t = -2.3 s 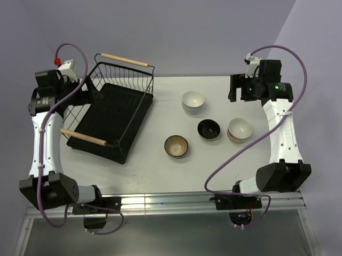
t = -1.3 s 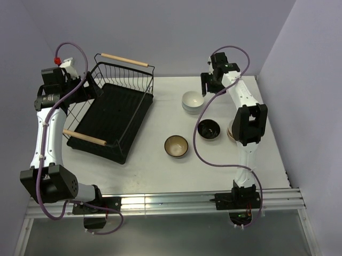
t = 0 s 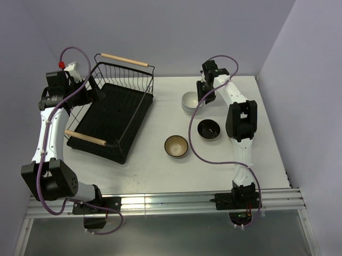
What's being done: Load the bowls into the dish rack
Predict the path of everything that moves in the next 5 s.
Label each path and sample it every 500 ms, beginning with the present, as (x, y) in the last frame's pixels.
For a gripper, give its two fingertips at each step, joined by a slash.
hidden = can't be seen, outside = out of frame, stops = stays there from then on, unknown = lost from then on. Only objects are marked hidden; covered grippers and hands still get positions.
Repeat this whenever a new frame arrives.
pale blue-white bowl: (192, 101) (191, 100) (190, 98) (187, 73) (167, 60) (147, 68) (140, 73) (137, 75) (136, 77) (120, 82) (99, 99)
robot's left gripper: (87, 99)/(104, 94) (88, 99)/(104, 95) (88, 100)/(105, 95) (87, 83)/(103, 81) (107, 67)/(117, 69) (132, 77)/(138, 75) (129, 79)/(138, 76) (127, 80)/(135, 77) (126, 83)/(135, 78) (113, 88)/(121, 81) (87, 100)/(101, 94)
robot's right gripper: (199, 104)/(205, 104) (201, 102)/(202, 102) (201, 101)/(201, 101) (199, 73)/(199, 73) (176, 58)/(176, 58) (151, 73)/(151, 73) (147, 74)/(147, 74) (144, 75)/(144, 75) (140, 77)/(144, 77) (133, 79)/(145, 79) (140, 79)/(153, 79)

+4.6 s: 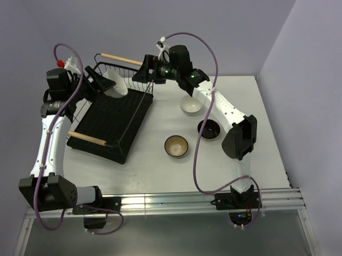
pale blue-white bowl: (114, 83) (93, 104) (82, 120) (81, 125) (81, 127) (82, 128) (84, 129) stops
robot's left gripper: (106, 90)/(115, 82) (82, 107)/(97, 102) (77, 120)/(93, 120) (73, 121)/(89, 123) (74, 125)/(90, 128) (74, 126)/(89, 131) (75, 128)/(93, 134) (79, 128)/(98, 134) (80, 109)/(100, 113) (94, 83)/(114, 88) (103, 81)/(121, 86)
robot's right gripper: (133, 79)/(146, 79) (144, 79)/(157, 80) (152, 80)/(165, 83) (155, 84)/(167, 87) (159, 86)/(171, 90) (163, 84)/(175, 88) (164, 85)/(176, 89) (164, 85)/(176, 88) (171, 82)/(183, 83) (201, 88)/(216, 86) (200, 105)/(213, 105)

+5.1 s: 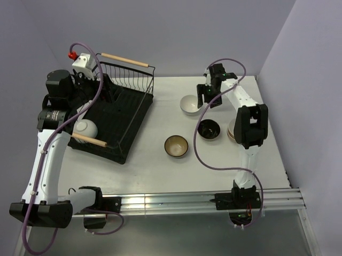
pale blue-white bowl: (191, 105) (191, 106) (189, 106) (189, 71) (178, 75) (167, 83) (162, 88) (161, 89) (159, 90) (154, 90) (136, 86)
robot's left gripper: (104, 83)/(122, 87) (106, 88)/(123, 89) (105, 90)/(123, 90) (115, 84)/(129, 86) (131, 88)/(139, 88) (146, 92)/(150, 89) (149, 92)/(153, 88) (149, 94)/(154, 90) (149, 94)/(154, 91) (145, 95)/(150, 91) (126, 93)/(132, 86)
robot's right gripper: (198, 108)/(210, 107) (199, 109)/(201, 109) (198, 107)/(199, 107) (195, 71)/(196, 71) (182, 75)/(183, 75) (171, 83)/(172, 83) (165, 87)/(165, 87) (165, 87)/(166, 87) (165, 87)/(165, 87) (157, 89)/(168, 86) (158, 87)/(172, 84)

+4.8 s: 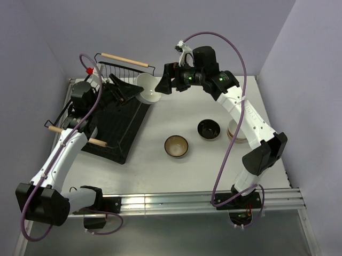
pale blue-white bowl: (148, 89) (117, 82) (101, 98) (95, 114) (103, 125) (103, 130) (103, 133) (108, 138) (111, 142) stops
robot's left gripper: (137, 94)/(142, 88) (106, 87)/(116, 81) (89, 98)/(105, 95) (88, 113)/(104, 111) (97, 121)/(113, 122) (96, 127)/(112, 129) (96, 128)/(112, 131) (98, 129)/(116, 133) (102, 130)/(121, 135) (99, 104)/(119, 105) (98, 85)/(115, 85)
robot's right gripper: (156, 89)/(169, 85) (163, 85)/(176, 82) (163, 84)/(177, 82) (164, 86)/(178, 84) (164, 86)/(178, 84) (165, 87)/(179, 85) (167, 87)/(181, 85) (168, 87)/(182, 85) (169, 87)/(183, 86) (172, 88)/(186, 86) (213, 93)/(228, 92)

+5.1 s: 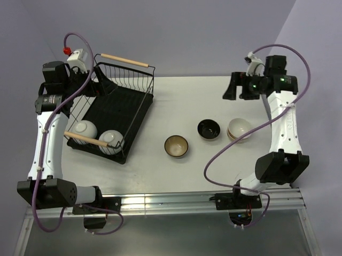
cream bowl with orange pattern: (240, 129) (240, 129) (240, 129) (240, 129) (239, 128) (239, 124) (235, 108) (198, 79) (173, 83) (165, 90) (161, 94)
robot's left gripper: (101, 85)/(117, 85) (105, 91)/(119, 91) (103, 96)/(118, 94) (102, 96)/(117, 94) (103, 99)/(118, 97) (101, 98)/(117, 96) (94, 89)/(110, 88) (104, 83)/(117, 84) (134, 97)/(140, 97) (145, 94)/(152, 92) (148, 97)/(153, 93)
robot's right gripper: (223, 97)/(239, 97) (245, 125)/(258, 128) (250, 128)/(258, 131) (249, 128)/(254, 129) (249, 130)/(250, 130) (250, 126)/(251, 127) (248, 110)/(248, 110) (210, 75)/(211, 75) (182, 79)/(183, 79) (170, 90)/(171, 90) (168, 91)/(169, 91)

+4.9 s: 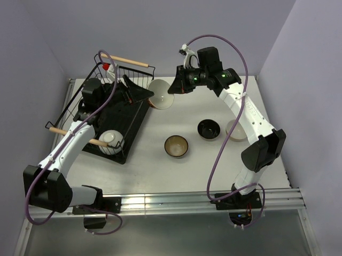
cream bowl with orange pattern: (161, 94) (160, 94) (159, 94) (145, 89) (114, 80) (107, 104) (112, 107) (113, 107) stops
robot's left gripper: (148, 96)/(153, 93) (150, 99)/(154, 95) (151, 100)/(154, 96) (138, 96)/(142, 90) (103, 79)/(110, 77) (97, 89)/(106, 89) (100, 96)/(100, 96) (93, 99)/(105, 98) (97, 104)/(109, 103) (104, 109)/(111, 108) (107, 109)/(107, 109)
robot's right gripper: (168, 91)/(169, 91) (168, 91)/(169, 91) (166, 91)/(170, 90) (161, 90)/(174, 86) (172, 83)/(185, 80) (173, 83)/(186, 81) (173, 85)/(186, 82) (173, 88)/(186, 85) (173, 88)/(186, 85) (173, 88)/(186, 86) (170, 88)/(183, 86)

